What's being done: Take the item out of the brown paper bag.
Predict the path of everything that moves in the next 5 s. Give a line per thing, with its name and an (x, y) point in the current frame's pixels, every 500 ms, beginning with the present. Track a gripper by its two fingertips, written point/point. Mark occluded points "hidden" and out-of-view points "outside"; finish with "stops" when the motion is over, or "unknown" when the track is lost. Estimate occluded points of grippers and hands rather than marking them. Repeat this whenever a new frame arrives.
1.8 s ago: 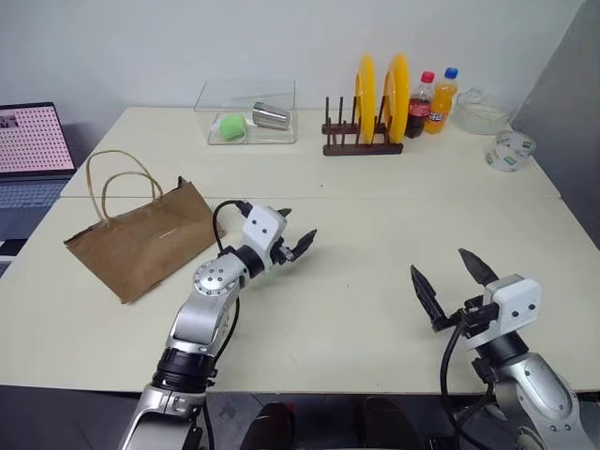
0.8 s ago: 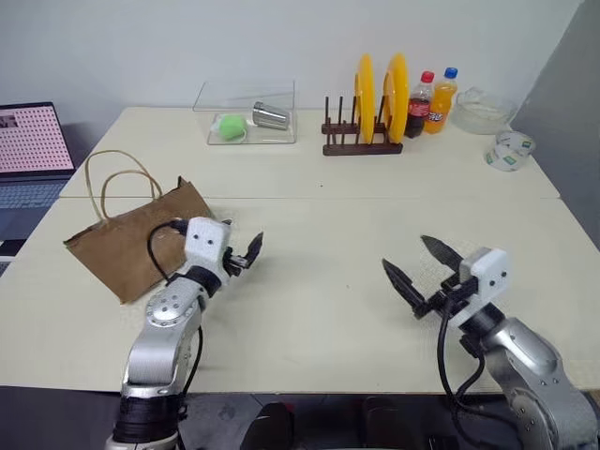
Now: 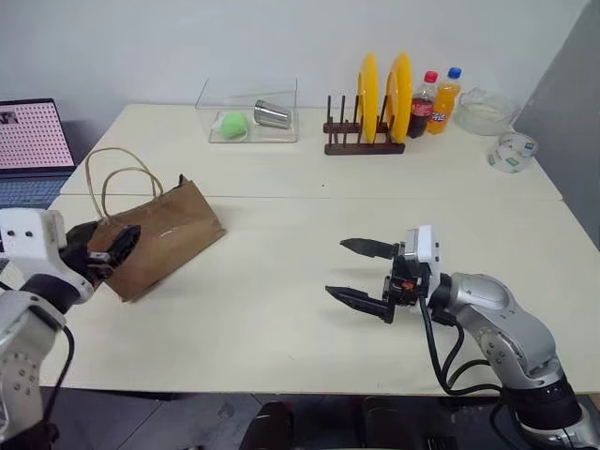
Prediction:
brown paper bag: (145, 236) (145, 236) (145, 236) (149, 225) (157, 205) (241, 186) (298, 178) (305, 177) (297, 179) (291, 182) (285, 186)
left gripper: (99, 222)/(141, 226) (84, 202)/(123, 203) (97, 188)/(131, 190) (111, 156)/(129, 159) (126, 112)/(129, 115) (215, 89)/(219, 93) (291, 75)/(294, 78) (315, 80)/(318, 84) (310, 96)/(312, 100) (302, 106)/(305, 110) (297, 115)/(300, 119)
right gripper: (340, 243)/(325, 287) (336, 244)/(321, 290) (334, 244)/(319, 292) (338, 242)/(322, 290) (348, 240)/(330, 286) (375, 241)/(349, 279) (394, 241)/(361, 273) (402, 244)/(367, 273) (404, 245)/(369, 274) (403, 239)/(368, 268) (400, 232)/(365, 262)

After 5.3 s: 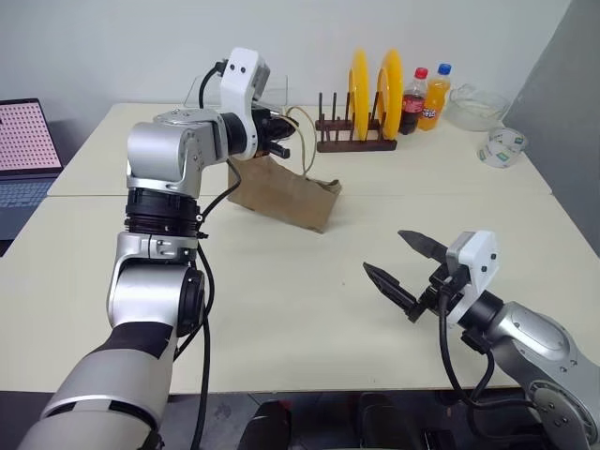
brown paper bag: (283, 188) (277, 193) (271, 197) (269, 199) (269, 199) (267, 200) (257, 213) (259, 249) (264, 262) stops
left gripper: (296, 121)/(299, 125) (281, 129)/(295, 140) (261, 139)/(289, 159) (245, 155)/(280, 186) (234, 180)/(270, 212) (229, 202)/(265, 234) (241, 220)/(269, 257) (230, 275)/(241, 321) (239, 273)/(241, 326) (278, 274)/(266, 324) (255, 276)/(240, 325)
right gripper: (397, 232)/(363, 262) (389, 232)/(357, 266) (380, 233)/(350, 270) (368, 216)/(344, 249) (347, 175)/(339, 195) (323, 147)/(327, 157) (295, 179)/(298, 188) (294, 221)/(294, 226) (312, 232)/(308, 249) (356, 298)/(347, 347) (361, 310)/(353, 361)

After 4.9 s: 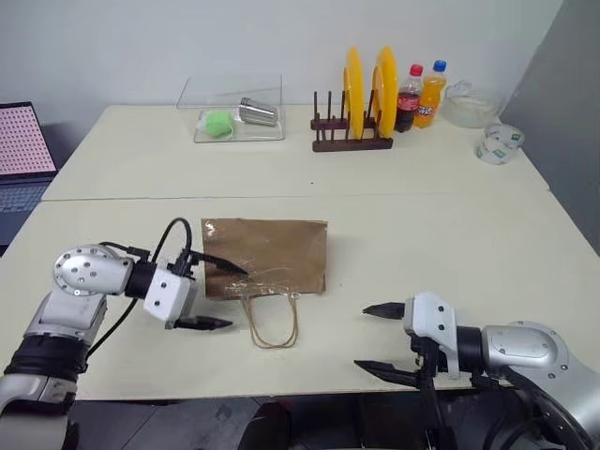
brown paper bag: (264, 262) (269, 260) (272, 254) (270, 236) (268, 238) (268, 216) (268, 215) (269, 217) stops
left gripper: (248, 274)/(233, 323) (280, 277)/(266, 319) (308, 250)/(307, 258) (320, 217)/(320, 219) (318, 220)/(318, 223) (319, 173)/(319, 176) (319, 176)/(319, 179) (320, 205)/(320, 208) stops
right gripper: (362, 310)/(353, 361) (354, 308)/(346, 359) (340, 307)/(330, 356) (303, 287)/(295, 336) (287, 295)/(287, 347) (295, 310)/(295, 322) (301, 294)/(295, 314) (311, 259)/(295, 307) (312, 244)/(294, 292) (294, 244)/(285, 284) (291, 268)/(290, 277)

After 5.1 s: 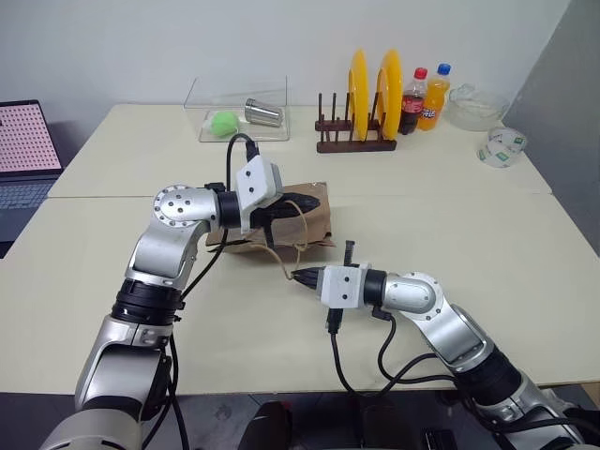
brown paper bag: (270, 221) (273, 231) (282, 230) (271, 233) (269, 234) (268, 235) (270, 242) (272, 237) (270, 232) (269, 232) (269, 237)
left gripper: (320, 201)/(320, 203) (321, 202)/(321, 204) (322, 163)/(322, 166) (308, 109)/(308, 112) (311, 137)/(310, 139) (317, 165)/(316, 168) (322, 178)/(321, 180) (323, 149)/(323, 151) stops
right gripper: (291, 273)/(292, 276) (294, 286)/(295, 289) (301, 301)/(303, 304) (303, 311)/(304, 314) (308, 279)/(304, 295) (315, 238)/(306, 270) (307, 210)/(297, 254) (291, 221)/(287, 264) (272, 218)/(269, 261) (268, 220)/(274, 261) (265, 226)/(277, 259)

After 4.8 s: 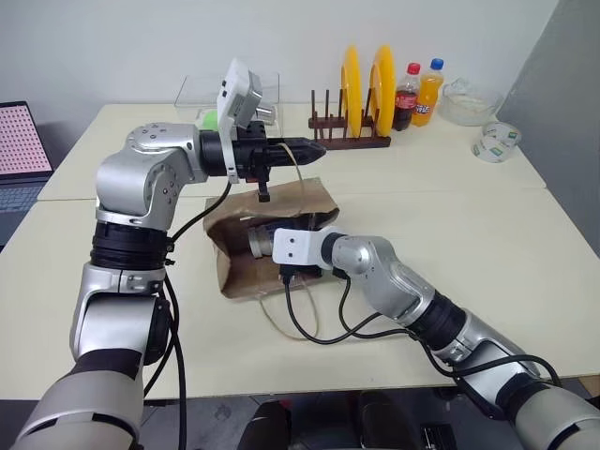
brown paper bag: (270, 237) (267, 235) (264, 232) (263, 233) (263, 231) (265, 230) (266, 235) (268, 232) (273, 225) (277, 222) (280, 228)
white jar with blue label: (276, 238) (273, 237) (275, 234) (276, 235) (276, 234) (276, 234) (276, 236) (277, 234) (279, 227) (282, 224) (284, 230)
left gripper: (326, 149)/(326, 152) (321, 148)/(321, 150) (310, 148)/(310, 151) (311, 146)/(311, 149) (317, 146)/(317, 148) (323, 144)/(323, 147) (325, 143)/(325, 146) (321, 139)/(321, 142) (308, 131)/(308, 134) (306, 135)/(306, 138) (317, 157)/(317, 160)
right gripper: (267, 225)/(277, 260) (268, 228)/(280, 257) (285, 226)/(285, 250) (279, 223)/(283, 253) (279, 221)/(282, 251) (277, 221)/(280, 251) (269, 226)/(275, 253) (269, 224)/(276, 250) (277, 214)/(285, 241) (283, 209)/(292, 237) (285, 215)/(294, 242)

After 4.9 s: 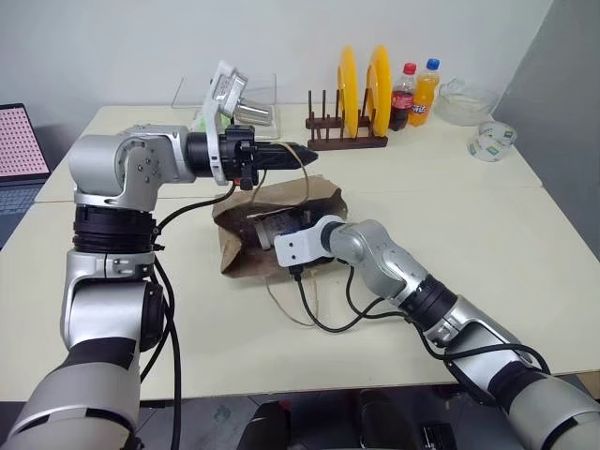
brown paper bag: (279, 227) (280, 233) (279, 232) (269, 225) (268, 219) (270, 220) (268, 220) (270, 218) (268, 207) (263, 201) (264, 197)
white jar with blue label: (283, 229) (285, 235) (281, 237) (263, 253) (260, 189) (413, 156) (434, 220) (439, 236) (446, 230) (444, 226) (444, 224)
left gripper: (318, 155)/(318, 157) (313, 166)/(312, 169) (307, 160)/(307, 162) (309, 144)/(309, 147) (308, 143)/(308, 146) (307, 142)/(307, 144) (306, 141)/(306, 144) (305, 141)/(305, 144) (286, 133)/(294, 149) (260, 106)/(277, 144) (226, 103)/(248, 144)
right gripper: (285, 214)/(293, 241) (286, 220)/(295, 247) (284, 222)/(293, 248) (273, 231)/(284, 262) (280, 169)/(279, 225) (433, 152)/(412, 187) (447, 205)/(441, 239) (442, 211)/(425, 256) (392, 188)/(357, 229) (377, 187)/(340, 225) (370, 195)/(335, 231)

